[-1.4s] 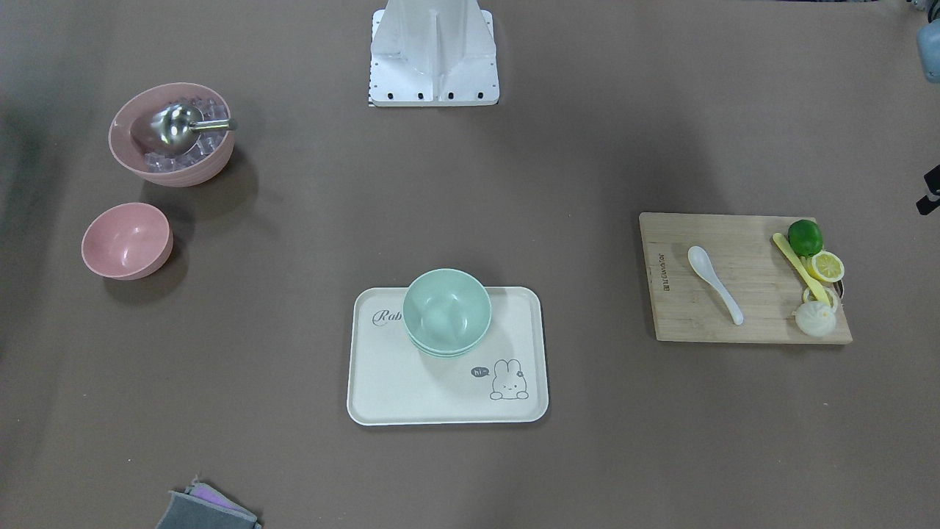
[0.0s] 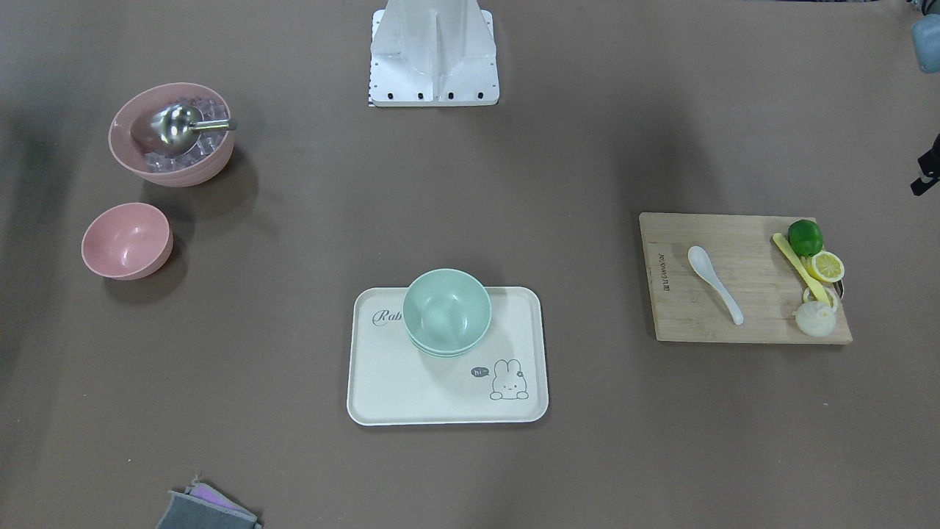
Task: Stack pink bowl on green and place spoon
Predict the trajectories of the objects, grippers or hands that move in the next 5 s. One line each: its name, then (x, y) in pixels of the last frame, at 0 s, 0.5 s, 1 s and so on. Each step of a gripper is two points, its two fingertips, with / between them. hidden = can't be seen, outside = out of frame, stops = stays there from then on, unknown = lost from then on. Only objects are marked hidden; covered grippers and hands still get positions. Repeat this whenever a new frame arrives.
small pink bowl: (126, 241) (126, 241) (126, 241) (130, 241) (142, 243) (155, 245) (222, 244) (344, 240) (436, 243) (453, 260) (451, 280)
white spoon: (714, 282) (714, 282) (714, 282) (714, 282) (714, 282) (714, 282) (714, 282) (714, 282) (712, 282) (695, 281) (635, 278)
robot's left gripper: outside/(917, 192) outside/(908, 191) outside/(899, 192) (929, 202)/(882, 199) (900, 212)/(854, 211) (837, 231)/(796, 239) (764, 264)/(731, 275) (730, 277)/(704, 286) (719, 282)/(706, 287) (712, 283)/(703, 286) (694, 276)/(685, 279)
robot's right gripper: outside outside (58, 240)/(8, 250) (105, 241)/(58, 248) (110, 243)/(84, 247) (110, 244)/(108, 244) (183, 261)/(181, 261) (335, 241)/(333, 241) (405, 239)/(403, 239) (417, 257)/(415, 257) (422, 281)/(419, 281)

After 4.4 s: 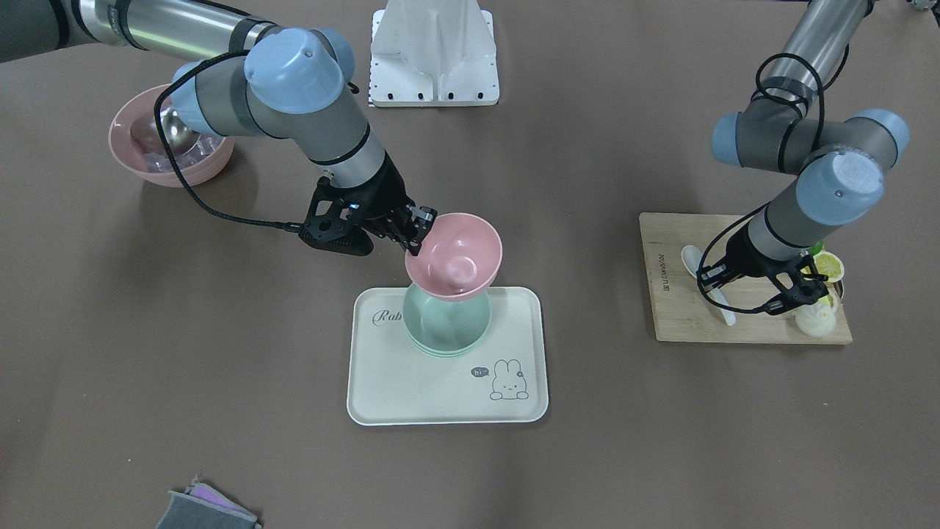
small pink bowl: (454, 256) (451, 276) (449, 296) (448, 306) stops
white spoon: (707, 282) (647, 279) (588, 275) (533, 284) (483, 305) (435, 325) stops
robot's left gripper: (713, 283)/(704, 286) (703, 278)/(694, 281) (623, 275)/(614, 279) (523, 284)/(514, 289) (479, 301)/(468, 306) (557, 267)/(516, 284) (750, 243)/(707, 248) (908, 217)/(856, 211) outside/(939, 193) outside outside
robot's right gripper: (416, 252)/(413, 252) (422, 279)/(419, 279) (419, 276)/(395, 273) (340, 271)/(287, 268) (246, 269)/(193, 268) (208, 274)/(156, 273) (27, 269)/outside outside outside stops

